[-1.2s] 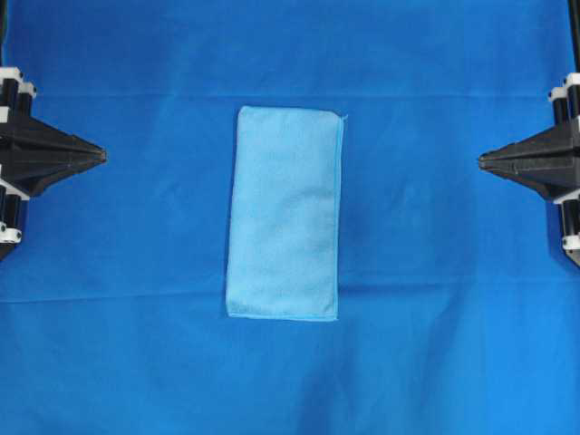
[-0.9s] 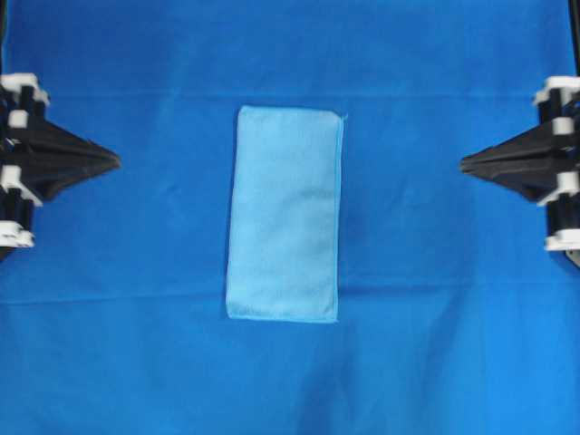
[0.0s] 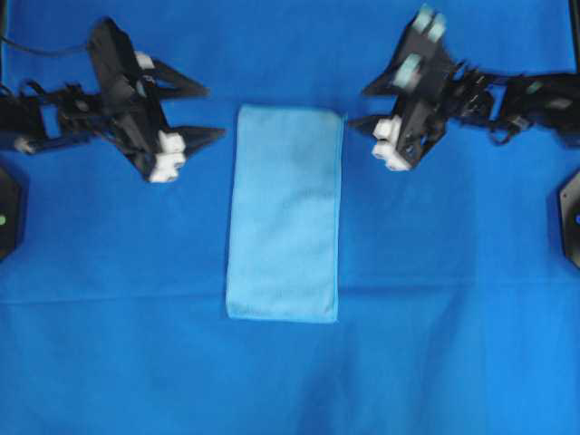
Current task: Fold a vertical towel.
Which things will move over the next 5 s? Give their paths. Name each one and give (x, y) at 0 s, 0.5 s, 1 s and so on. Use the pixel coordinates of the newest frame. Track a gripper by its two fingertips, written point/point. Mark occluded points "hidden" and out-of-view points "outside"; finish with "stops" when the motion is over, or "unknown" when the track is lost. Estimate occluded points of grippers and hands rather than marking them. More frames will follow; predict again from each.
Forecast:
light blue towel: (285, 214) (285, 214) (286, 211) (291, 202) (295, 187) (299, 168) (299, 195) (299, 211) (299, 218) stops
robot's left gripper: (209, 89)/(227, 136) (234, 89)/(255, 129) (244, 107)/(251, 119) (245, 113)/(248, 119) (250, 69)/(254, 77) (245, 67)/(249, 74) (241, 124)/(243, 133) (242, 214)/(242, 223) (246, 240)/(246, 248) (248, 237)/(246, 282) (243, 251)/(238, 299)
robot's right gripper: (345, 132)/(364, 86) (328, 137)/(346, 95) (334, 128)/(340, 111) (337, 125)/(343, 109) (346, 88)/(353, 74) (348, 73)/(356, 57) (356, 126)/(361, 108) (359, 206)/(361, 188) (354, 235)/(356, 218) (354, 283)/(354, 231) (355, 309)/(350, 261)

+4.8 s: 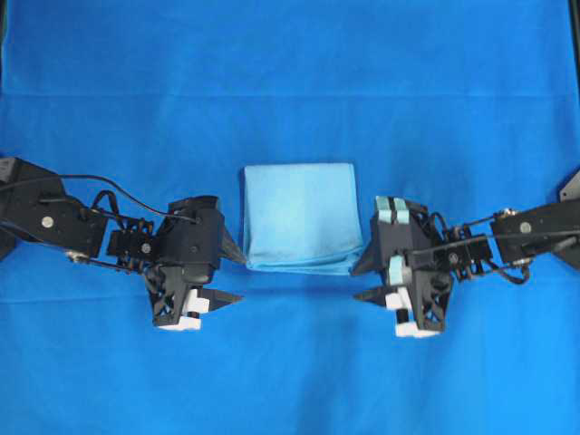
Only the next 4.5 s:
robot's left gripper: (246, 256)/(241, 302) (228, 232)/(221, 284) (157, 168)/(146, 230) (78, 138)/(73, 194) (67, 146)/(63, 199) stops
robot's right gripper: (356, 312)/(352, 266) (372, 290)/(365, 236) (461, 249)/(450, 184) (523, 206)/(518, 148) (515, 196)/(515, 144) stops

